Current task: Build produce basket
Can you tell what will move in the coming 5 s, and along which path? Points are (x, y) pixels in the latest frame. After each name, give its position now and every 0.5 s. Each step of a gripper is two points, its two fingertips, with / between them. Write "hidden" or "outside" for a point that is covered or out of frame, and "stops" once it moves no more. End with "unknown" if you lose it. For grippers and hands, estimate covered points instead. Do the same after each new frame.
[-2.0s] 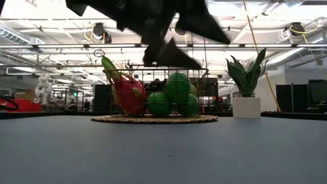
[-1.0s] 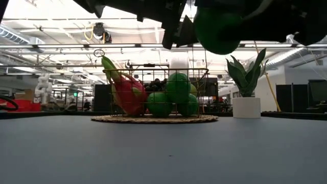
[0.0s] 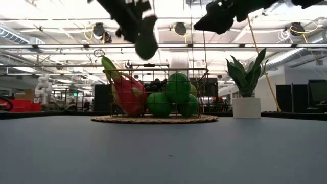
green lime: (146, 47) (148, 69) (149, 86) stops
green lime: hidden hidden hidden hidden hidden hidden hidden hidden (0, 109) (4, 110) (11, 111)
robot's left gripper: (149, 48)/(159, 48) (143, 80)/(154, 77) (141, 68)/(153, 63) (116, 45)/(120, 33) outside outside outside outside outside outside (20, 113)/outside
robot's right gripper: (195, 32)/(211, 22) (199, 35)/(217, 26) (203, 27)/(222, 20) outside outside outside outside outside outside stops

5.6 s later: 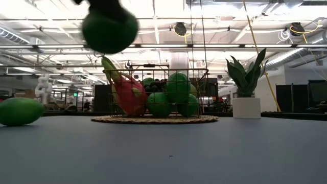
green lime: (110, 31) (141, 38) (135, 63) (131, 75) (132, 79) stops
robot's left gripper: (132, 40)/(127, 24) (153, 39)/(162, 38) (138, 60)/(148, 62) (129, 68)/(140, 71) (121, 47)/(129, 45) (35, 70)/(29, 68) outside outside outside outside outside

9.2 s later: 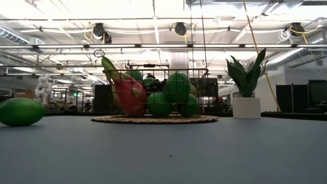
yellow-green pear: hidden hidden hidden hidden hidden hidden hidden (42, 42) (119, 51) (150, 68) (151, 78)
robot's left gripper: outside outside outside outside outside outside outside (7, 6)/(3, 4) (139, 17)/(139, 17) (138, 52)/(141, 51) (118, 52)/(122, 48)

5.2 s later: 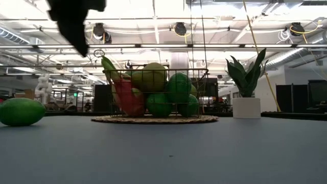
green lime: (21, 112) (12, 111) (6, 111) hidden hidden hidden hidden (20, 103) (80, 50) (135, 30) (143, 33)
robot's left gripper: (89, 58)/(90, 55) (42, 85)/(44, 89) (19, 115)/(16, 120) (6, 117)/(4, 121) outside outside outside (18, 107)/(14, 106) (80, 62)/(76, 52) (135, 38)/(137, 31) (156, 33)/(161, 28)

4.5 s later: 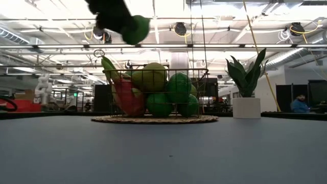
green lime: (135, 30) (143, 33) (151, 37) (155, 42) (158, 48) (166, 66) (171, 79) stops
robot's left gripper: (135, 38)/(137, 31) (156, 33)/(161, 28) (153, 40)/(159, 37) (155, 46)/(162, 43) (157, 51)/(164, 49) (163, 68)/(171, 67) (165, 64)/(175, 62) (150, 42)/(158, 38) (120, 35)/(120, 31) (100, 42)/(100, 39) (97, 50)/(96, 48)
robot's right gripper: outside outside outside outside outside outside outside outside outside/(202, 7) (256, 11)/(245, 26) (254, 31)/(253, 32)

